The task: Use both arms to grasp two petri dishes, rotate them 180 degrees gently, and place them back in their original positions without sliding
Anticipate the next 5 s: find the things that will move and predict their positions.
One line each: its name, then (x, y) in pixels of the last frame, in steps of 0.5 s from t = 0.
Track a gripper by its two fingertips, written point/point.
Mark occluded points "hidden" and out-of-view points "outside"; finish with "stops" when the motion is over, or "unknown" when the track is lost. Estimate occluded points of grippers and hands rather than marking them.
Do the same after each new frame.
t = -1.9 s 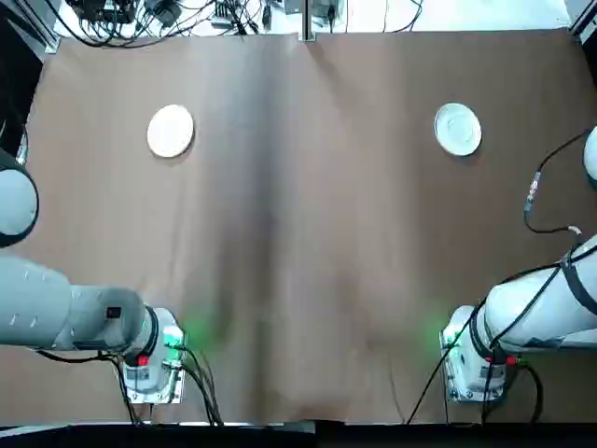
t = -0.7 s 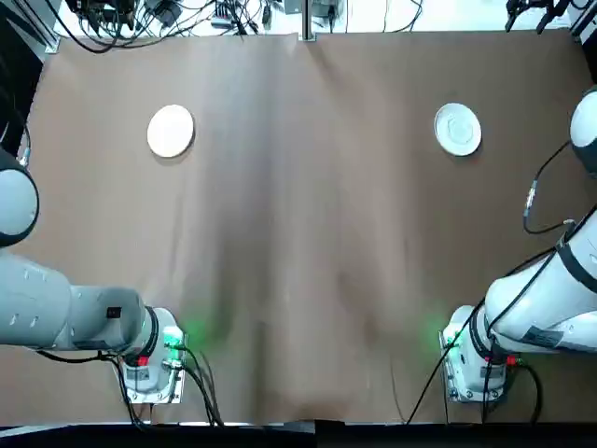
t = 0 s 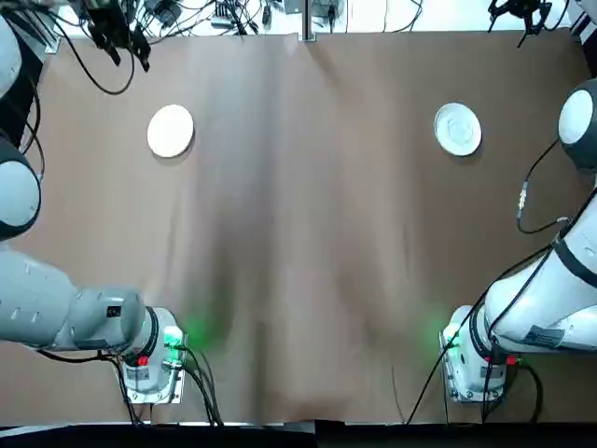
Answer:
left gripper: (118, 65)/(147, 71) (129, 76)/(144, 89) (134, 90)/(141, 100) (135, 99)/(142, 106) (149, 114)/(156, 120) (159, 125)/(167, 129) (159, 139)/(167, 144) (161, 143)/(169, 147) (162, 146)/(171, 150) stops
right gripper: (489, 32)/(519, 48) (479, 49)/(498, 70) (472, 69)/(484, 92) (470, 82)/(477, 103) (465, 96)/(470, 112) (459, 104)/(463, 116) (455, 110)/(459, 121) (455, 112)/(459, 122) (455, 113)/(459, 123) stops

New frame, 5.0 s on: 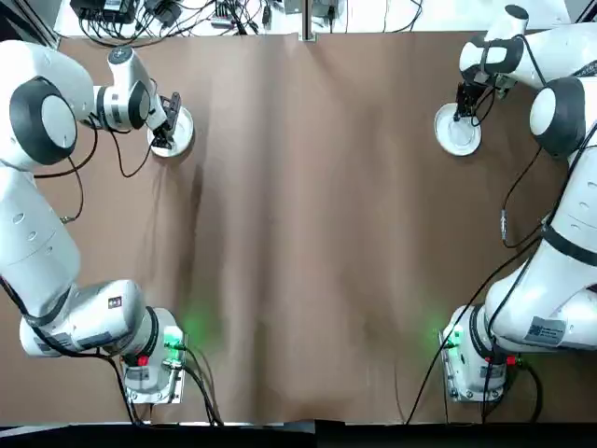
clear petri dish: (169, 134) (164, 124) (159, 113) (154, 102) (140, 101) (143, 107) (153, 116) (163, 125) (168, 133) stops
clear petri dish: (460, 130) (463, 121) (467, 111) (471, 103) (474, 105) (477, 98) (478, 95) stops
left gripper: (166, 147)/(171, 148) (161, 136)/(166, 138) (156, 126)/(161, 127) (152, 116)/(156, 117) (151, 108)/(156, 110) (155, 102)/(160, 106) (162, 108)/(167, 111) (169, 115)/(173, 117) (173, 123)/(177, 124) stops
right gripper: (455, 118)/(456, 121) (456, 108)/(457, 112) (458, 99)/(459, 104) (459, 91)/(460, 95) (461, 94)/(463, 98) stops

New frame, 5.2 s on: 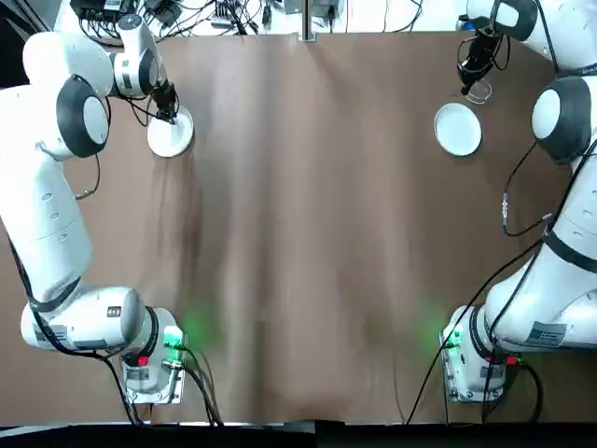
clear petri dish: (478, 91) (472, 88) (467, 97) (463, 111) (459, 125) stops
left gripper: (169, 121)/(174, 124) (158, 117)/(167, 120) (154, 102)/(167, 105) (152, 82)/(171, 85) (150, 62)/(176, 65) (142, 39)/(171, 43) outside outside outside outside outside
right gripper: (462, 92)/(465, 95) (461, 95)/(465, 98) (461, 104)/(465, 107) (460, 116)/(465, 119) (460, 128)/(465, 131) (463, 127)/(467, 138) (467, 97)/(472, 115) (471, 58)/(480, 71) (469, 33)/(492, 31) (489, 6)/(513, 9) outside

